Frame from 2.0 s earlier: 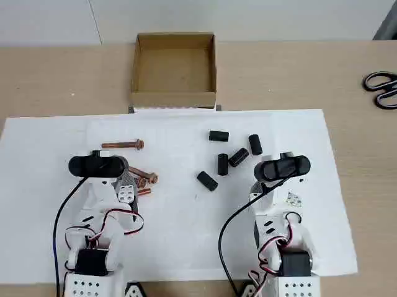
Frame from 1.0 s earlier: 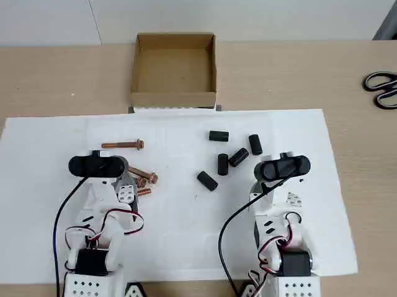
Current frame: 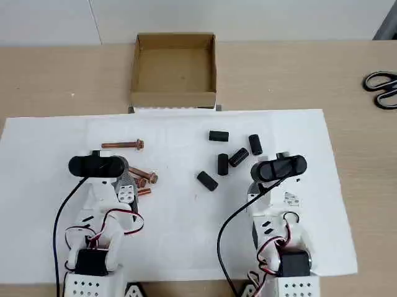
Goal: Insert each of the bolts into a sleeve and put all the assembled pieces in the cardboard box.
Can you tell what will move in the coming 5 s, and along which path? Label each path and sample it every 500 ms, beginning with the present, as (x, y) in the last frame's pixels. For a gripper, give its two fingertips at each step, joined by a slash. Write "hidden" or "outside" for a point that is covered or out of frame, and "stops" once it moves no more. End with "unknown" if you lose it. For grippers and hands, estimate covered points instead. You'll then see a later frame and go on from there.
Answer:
left gripper: (118, 157)/(123, 157) (118, 157)/(123, 157) (118, 157)/(123, 157) (134, 161)/(139, 162) (134, 164)/(139, 165) (122, 157)/(128, 158) (119, 142)/(124, 142) (121, 149)/(126, 150) (123, 153)/(128, 153) (123, 154)/(128, 154) (124, 159)/(129, 159)
right gripper: (259, 163)/(264, 162) (276, 161)/(281, 160) (291, 162)/(296, 163) (290, 163)/(295, 164) (279, 153)/(284, 155) (265, 149)/(272, 150) (256, 145)/(267, 143) (246, 137)/(261, 133) (245, 140)/(262, 135) (245, 148)/(264, 142) (247, 149)/(264, 143)

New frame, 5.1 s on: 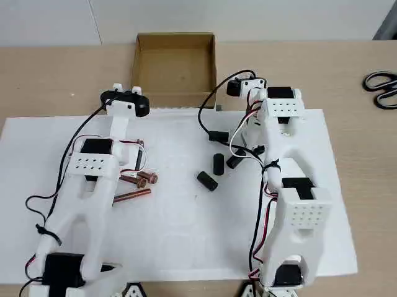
black sleeve: (257, 145) (270, 140) (283, 142) (291, 152) (289, 160) (288, 163) (288, 163) (288, 163) (288, 163) (289, 160) (290, 157)
left gripper: (125, 160)/(130, 160) (116, 149)/(121, 151) (103, 142)/(108, 148) (96, 140)/(101, 153) (109, 136)/(112, 151) (118, 133)/(119, 149) (126, 133)/(127, 148) (132, 135)/(133, 150) (133, 139)/(133, 146) (132, 118)/(134, 124) (131, 97)/(135, 103)
right gripper: (247, 149)/(264, 144) (263, 142)/(276, 138) (277, 143)/(290, 140) (285, 154)/(298, 151) (283, 161)/(296, 158) (282, 164)/(295, 161) (282, 164)/(295, 161) (282, 164)/(295, 161) (282, 164)/(295, 161) (283, 161)/(296, 158) (284, 159)/(297, 156)

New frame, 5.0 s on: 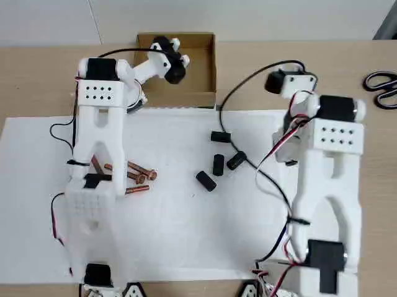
copper bolt: hidden (136, 108) (129, 116) (148, 139) (160, 151) (181, 163) (181, 166) (180, 170) (180, 170) (184, 173) (194, 181)
black sleeve: (290, 157) hidden hidden hidden (240, 175) (209, 181) (210, 181) hidden hidden hidden hidden
left gripper: (131, 97)/(135, 103) (136, 104)/(141, 110) (125, 111)/(133, 111) (137, 136)/(148, 136) (145, 147)/(157, 148) (164, 157)/(176, 158) (164, 160)/(176, 161) (163, 163)/(175, 164) (163, 164)/(175, 164) (167, 167)/(180, 168) (175, 174)/(185, 176)
right gripper: (284, 159)/(297, 156) (263, 174)/(275, 169) (259, 189)/(271, 182) (255, 189)/(268, 183) (235, 180)/(246, 172) (206, 186)/(215, 176) (205, 187)/(214, 177) (199, 190)/(208, 180) stops

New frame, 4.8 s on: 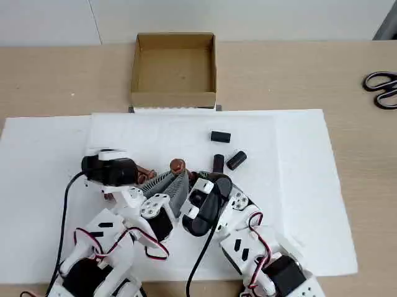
copper bolt: (189, 178) (201, 185) (208, 183) (208, 179) hidden hidden hidden hidden hidden hidden hidden
left gripper: (172, 171)/(185, 173) (180, 178)/(185, 181) (173, 178)/(190, 193) (154, 171)/(179, 176) (136, 168)/(155, 172) (119, 165)/(130, 168) (105, 163)/(111, 165) stops
right gripper: (197, 190)/(207, 180) (198, 189)/(208, 179) (203, 187)/(213, 177) (204, 179)/(214, 169) (207, 150)/(217, 142) (209, 122)/(221, 116) (209, 94)/(220, 89) (194, 67)/(206, 62) (188, 62)/(201, 58) (188, 73)/(204, 69) (193, 89)/(211, 85)

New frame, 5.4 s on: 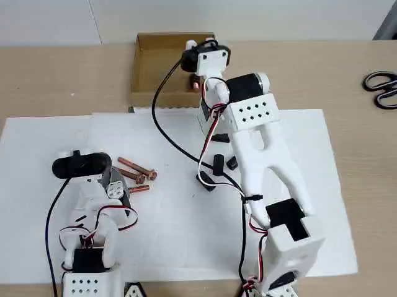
black sleeve: (236, 160) (236, 160) (236, 160) (236, 160) (236, 160) (234, 160) (234, 153) (248, 141) (277, 149) (297, 175) (318, 201)
right gripper: (203, 109)/(222, 106) (213, 139)/(231, 144) (219, 146)/(237, 154) (224, 153)/(241, 161) (228, 156)/(242, 164) (230, 157)/(240, 165) (229, 150)/(240, 158) (243, 137)/(253, 146) (272, 144)/(281, 154) (294, 169)/(301, 181) (315, 195)/(321, 207)

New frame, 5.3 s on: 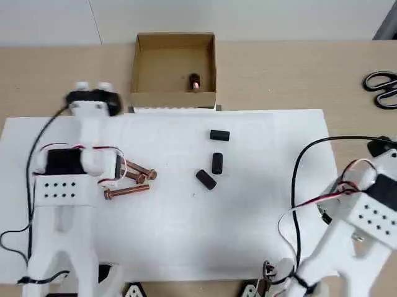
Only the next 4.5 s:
left gripper: (103, 169)/(109, 170) (103, 173)/(106, 177) (106, 183)/(107, 189) (109, 184)/(110, 192) (114, 179)/(115, 190) (117, 172)/(116, 187) (115, 173)/(114, 191) (117, 172)/(116, 189) (120, 170)/(119, 187) (122, 169)/(121, 185)
right gripper: (328, 210)/(332, 223) (329, 206)/(335, 218) stops

